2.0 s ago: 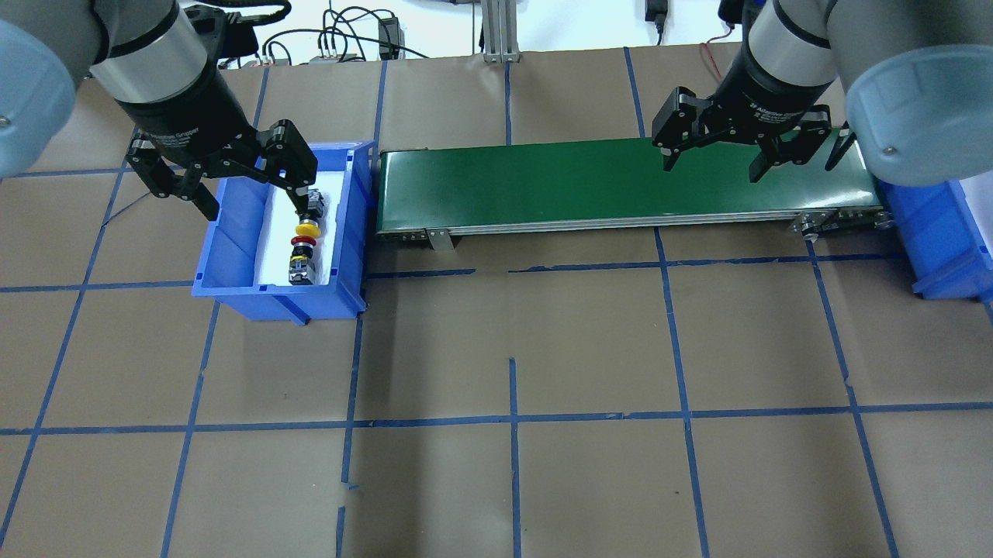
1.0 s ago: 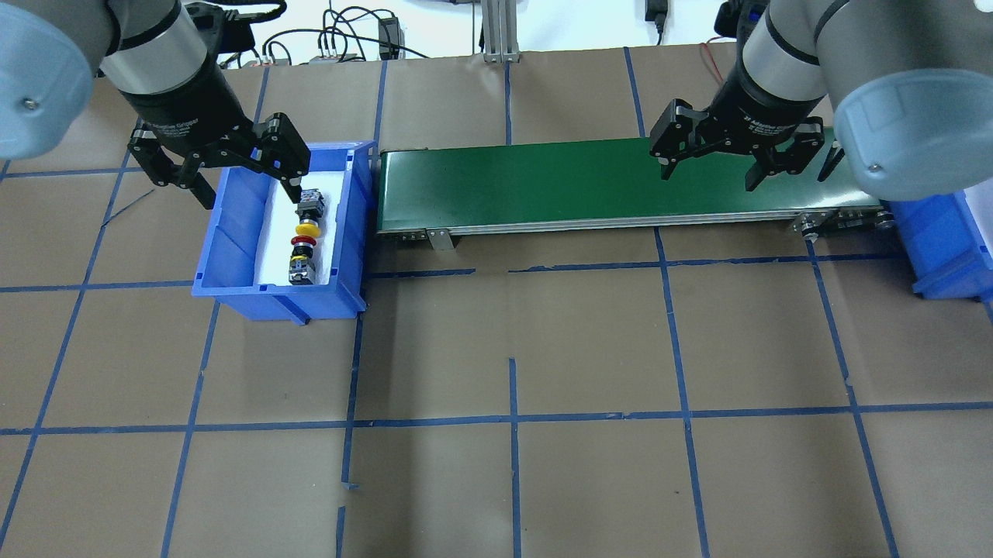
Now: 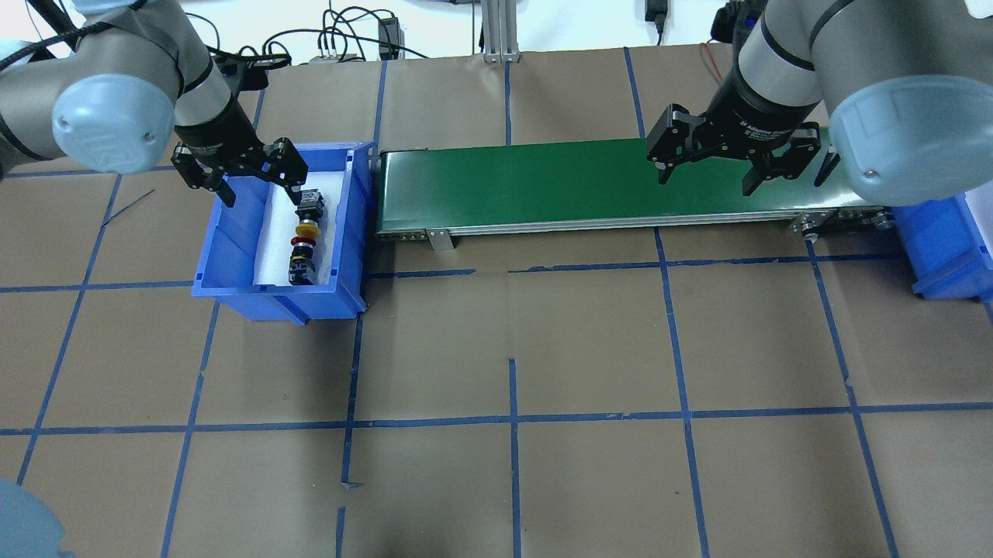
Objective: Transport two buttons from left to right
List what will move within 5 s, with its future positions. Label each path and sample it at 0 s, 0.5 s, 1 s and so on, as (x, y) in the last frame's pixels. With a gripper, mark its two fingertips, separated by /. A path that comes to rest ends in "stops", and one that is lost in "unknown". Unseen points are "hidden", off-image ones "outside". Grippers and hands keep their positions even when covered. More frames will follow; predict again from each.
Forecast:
robot's left gripper: (234, 201)/(295, 198) (250, 223)/(308, 220) (255, 238)/(311, 235) (262, 252)/(317, 250) (274, 266)/(327, 263) (276, 268)/(329, 265) (276, 263)/(326, 260) (273, 267)/(321, 262) (282, 271)/(319, 267) (293, 269)/(315, 266) (291, 262)/(310, 260)

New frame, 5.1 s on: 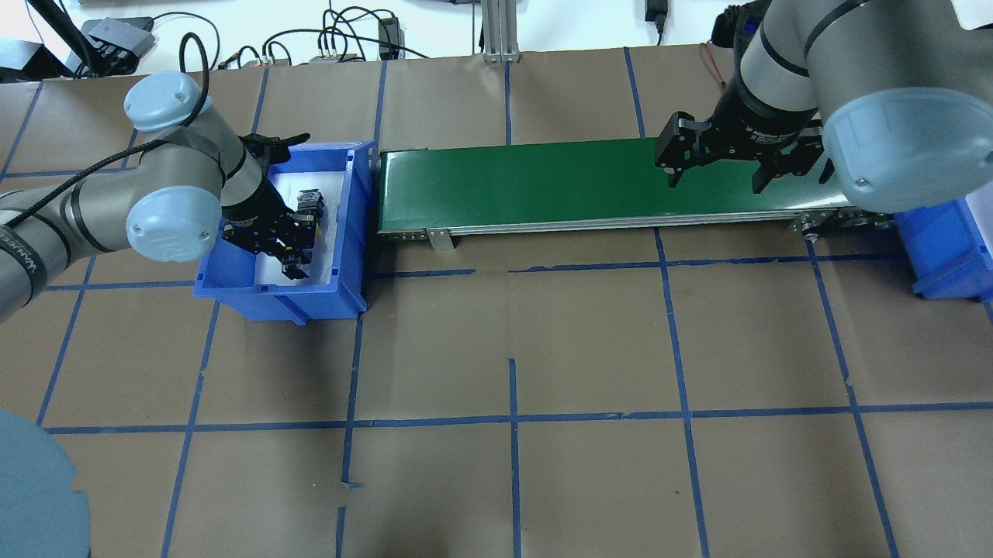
red push button: (296, 254) (278, 222) (280, 182) (319, 161) (388, 167) (418, 179) (424, 182) (431, 184) (438, 184) (444, 184) (452, 184)
robot's left gripper: (289, 259)/(308, 257) (273, 231)/(292, 228) (261, 189)/(283, 187) (315, 162)/(337, 159) (400, 178)/(420, 176) (411, 187)/(430, 186) (413, 188)/(434, 187) (404, 189)/(441, 187) (373, 170)/(432, 166) (274, 169)/(344, 163) (218, 184)/(296, 175)

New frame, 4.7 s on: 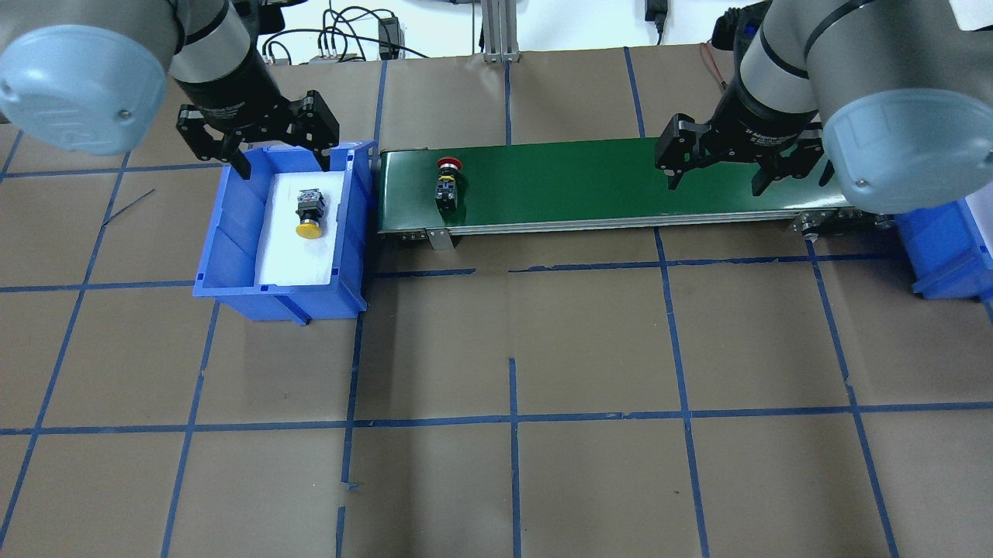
red push button: (447, 184) (455, 183) (463, 182) (471, 181) (480, 181) (488, 181) (496, 180) (501, 180) (511, 180) (521, 180) (531, 178)
yellow push button: (309, 212) (309, 212) (309, 212) (309, 212) (309, 212) (309, 212) (308, 212) (306, 211) (289, 196) (289, 179) (361, 166)
robot's left gripper: (243, 176)/(317, 168) (216, 177)/(292, 170) (235, 142)/(298, 136) (262, 154)/(318, 148) (278, 178)/(330, 172) (282, 196)/(333, 190) (290, 208)/(331, 203) (298, 204)/(321, 201) (284, 193)/(308, 189) (276, 169)/(303, 165) (349, 157)/(377, 153)

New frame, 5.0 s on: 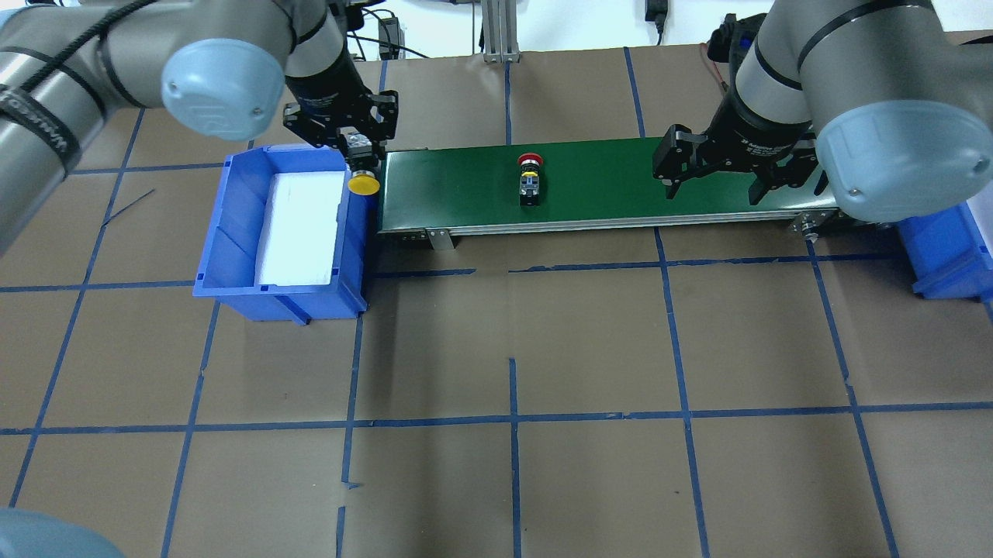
red push button: (531, 178) (538, 178) (545, 178) (552, 178) (563, 177) (573, 177) (581, 177) (589, 177) (598, 177) (605, 175) (610, 175)
yellow push button: (360, 166) (377, 175) (394, 184) (410, 193) (410, 194) (415, 197) (423, 196) (431, 195) (439, 195) (446, 195) (452, 194)
robot's left gripper: (346, 156)/(374, 153) (393, 169)/(419, 166) (402, 179)/(426, 176) (403, 186)/(427, 183) (401, 185)/(424, 183) (388, 186)/(427, 181) (357, 160)/(415, 151) (272, 170)/(344, 158) (241, 199)/(320, 187) (237, 203)/(317, 193) (218, 201)/(301, 194)
robot's right gripper: (672, 192)/(749, 198) (672, 193)/(748, 199) (671, 193)/(747, 199) (671, 194)/(747, 200) (663, 202)/(736, 210) (627, 177)/(692, 186) (599, 168)/(658, 177) (593, 164)/(650, 173) (587, 165)/(642, 176) (583, 168)/(636, 179) (593, 182)/(625, 188)

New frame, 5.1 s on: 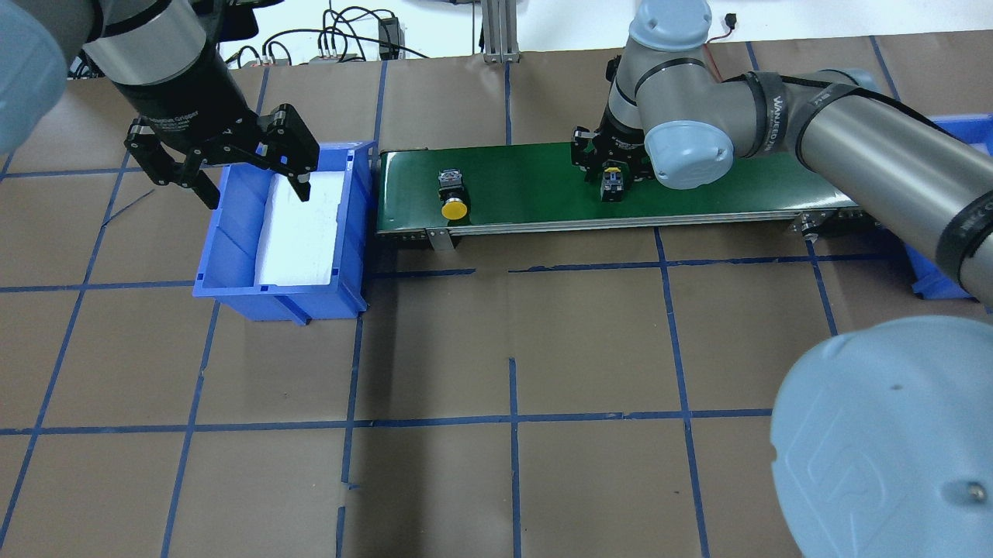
red push button: (611, 175) (616, 169) (642, 158) (851, 156) hidden hidden (990, 180) (989, 199) (986, 214) stops
yellow push button: (453, 194) (464, 194) (472, 194) (482, 193) (490, 192) (497, 192) (508, 191) (519, 191) (527, 191) (536, 190) (546, 189)
robot's right gripper: (598, 186)/(621, 190) (609, 176)/(630, 180) (658, 165)/(682, 169) (844, 161)/(871, 161) outside outside outside outside (985, 223)/outside outside outside

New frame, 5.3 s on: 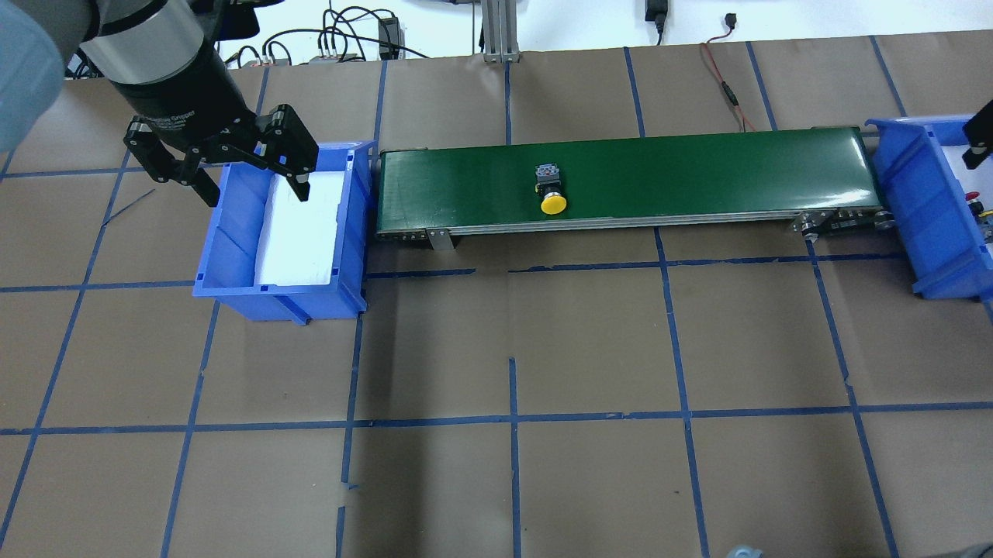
yellow push button: (551, 189) (556, 189) (565, 189) (577, 188) (587, 187) (595, 187) (602, 186) (615, 186) (624, 186) (634, 185) (639, 184)
robot's right gripper: (973, 161)/outside (821, 139)/(899, 143) (714, 165)/(784, 174) (676, 178)/(747, 188) (672, 151)/(742, 162) (663, 143)/(734, 150) (647, 147)/(713, 154) (632, 156)/(693, 163) (621, 163)/(678, 170) (618, 169)/(674, 176) (617, 172)/(671, 179)

